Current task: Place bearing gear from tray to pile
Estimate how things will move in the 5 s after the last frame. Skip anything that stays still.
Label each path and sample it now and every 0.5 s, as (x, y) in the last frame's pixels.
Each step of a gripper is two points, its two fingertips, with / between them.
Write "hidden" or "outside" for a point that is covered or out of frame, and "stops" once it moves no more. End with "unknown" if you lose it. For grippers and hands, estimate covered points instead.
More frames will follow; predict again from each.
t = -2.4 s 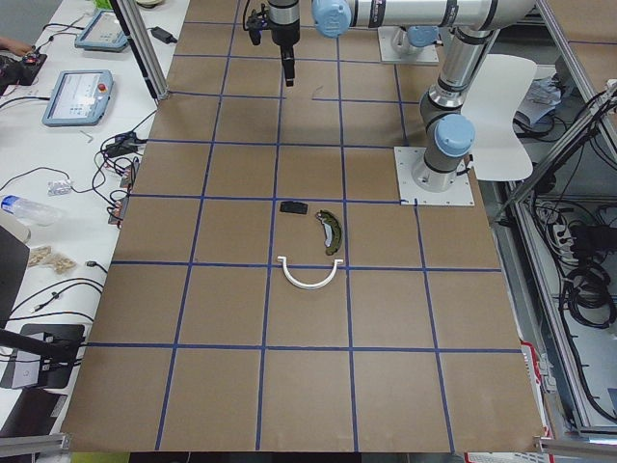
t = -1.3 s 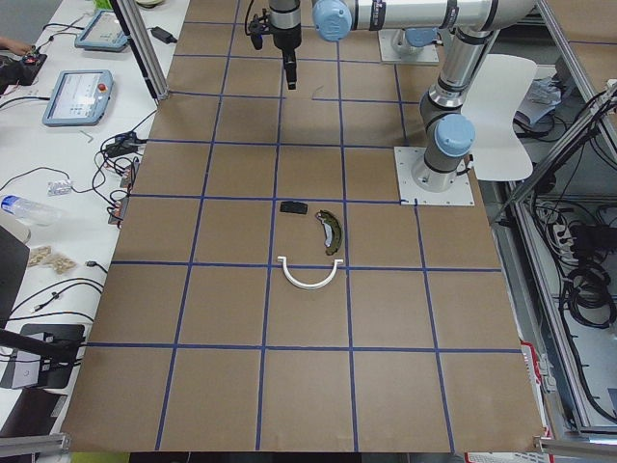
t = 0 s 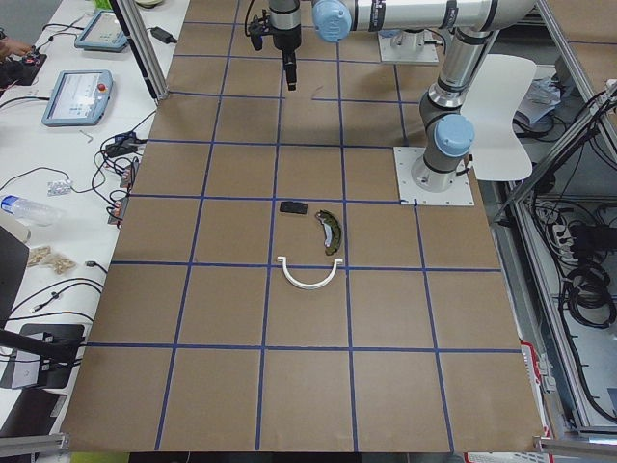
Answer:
robot's right gripper: outside outside outside outside outside outside outside (286, 42)/(287, 39) (295, 84)/(297, 82) (296, 99)/(298, 96) (290, 95)/(294, 87)

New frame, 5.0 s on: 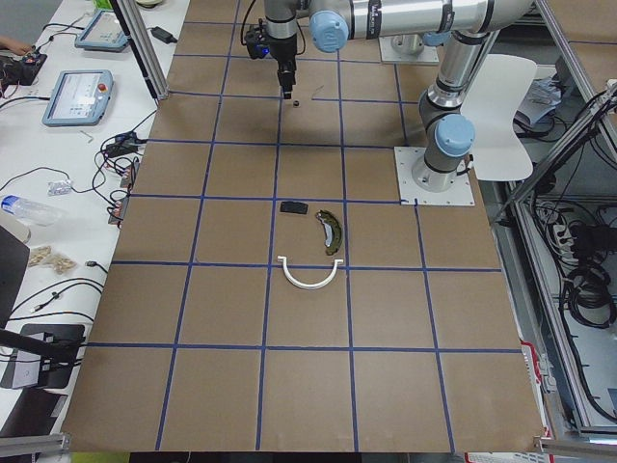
small black bearing gear: (296, 102) (296, 102) (296, 102) (296, 102) (296, 102) (296, 102) (296, 104) (296, 105) (292, 107) (287, 108) (283, 126)
robot's left gripper: (288, 99)/(285, 80) (283, 97)/(280, 79) (277, 95)/(274, 78) (282, 100)/(280, 85) (289, 103)/(288, 88) (297, 109)/(296, 95) (298, 109)/(298, 100) (298, 109)/(297, 101) (297, 106)/(297, 102) (292, 107)/(292, 103) (277, 116)/(277, 112)
robot's right gripper: (289, 95)/(294, 86) (278, 56)/(283, 43) outside outside outside outside outside outside outside outside outside

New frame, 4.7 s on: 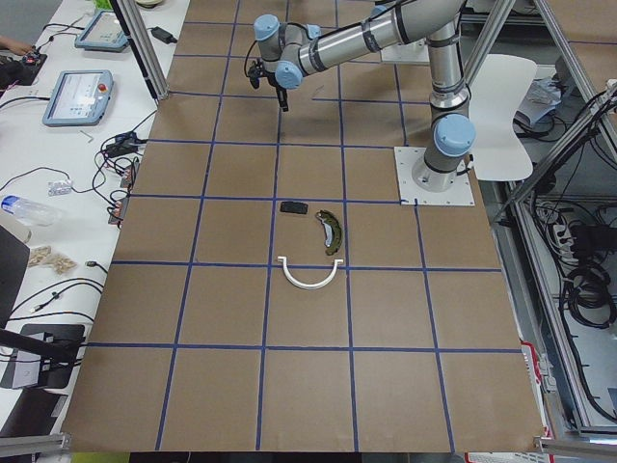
small black bearing gear: (285, 109) (281, 140) (280, 173) (287, 203) (291, 211) (294, 220) (296, 223) stops
small black bearing gear: hidden hidden hidden (278, 35) (282, 57) (287, 79) hidden hidden hidden (290, 95) (290, 95)
robot's left gripper: (287, 111)/(286, 107) (273, 130)/(273, 125) (285, 176)/(285, 171) (293, 207)/(293, 202) (299, 219)/(300, 213) (298, 224)/(299, 219) (300, 227)/(300, 220) (290, 226)/(293, 204) (270, 181)/(271, 160) (269, 126)/(269, 108) (277, 106)/(278, 88)
robot's right gripper: outside outside outside (280, 39)/(280, 36) (290, 72)/(291, 69) (289, 86)/(290, 83) (289, 92)/(290, 88) (279, 87)/(282, 73) (268, 28)/(270, 13) outside outside

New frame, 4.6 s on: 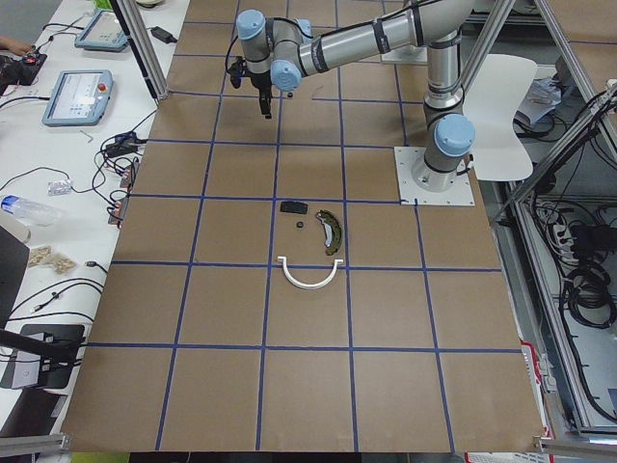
small black bearing gear: (290, 95) (290, 95) (290, 95) (290, 95) (287, 95) (281, 95) (275, 95) (273, 128) (270, 165) (269, 201) (278, 220)
robot's left gripper: (270, 120)/(270, 101) (280, 104)/(280, 86) (285, 100)/(286, 83) (288, 100)/(289, 85) (290, 99)/(291, 91) (291, 98)/(291, 94) (278, 96)/(278, 92) (257, 124)/(258, 120) (262, 165)/(262, 159) (275, 206)/(275, 200) (284, 224)/(284, 218)

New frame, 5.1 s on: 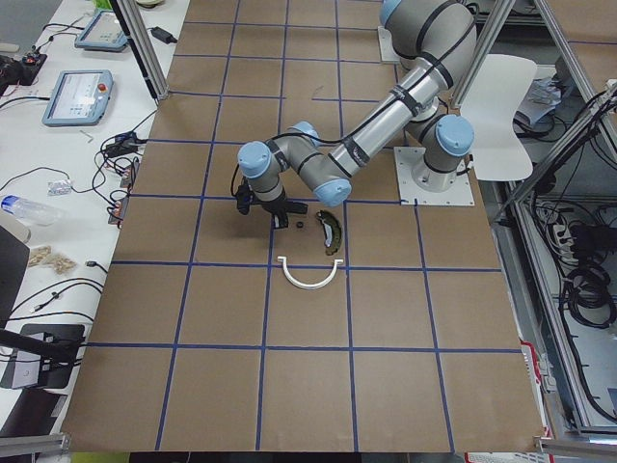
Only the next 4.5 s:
small black bearing gear: (281, 226) (290, 231) (293, 232) stops
robot's left gripper: (286, 226)/(286, 220) (295, 231)/(295, 224) (298, 231)/(298, 225) (300, 232)/(300, 226) (299, 233)/(298, 227) (297, 238)/(296, 221) (287, 226)/(288, 203) (273, 162)/(272, 138) (277, 105)/(278, 84) (285, 81)/(289, 61)

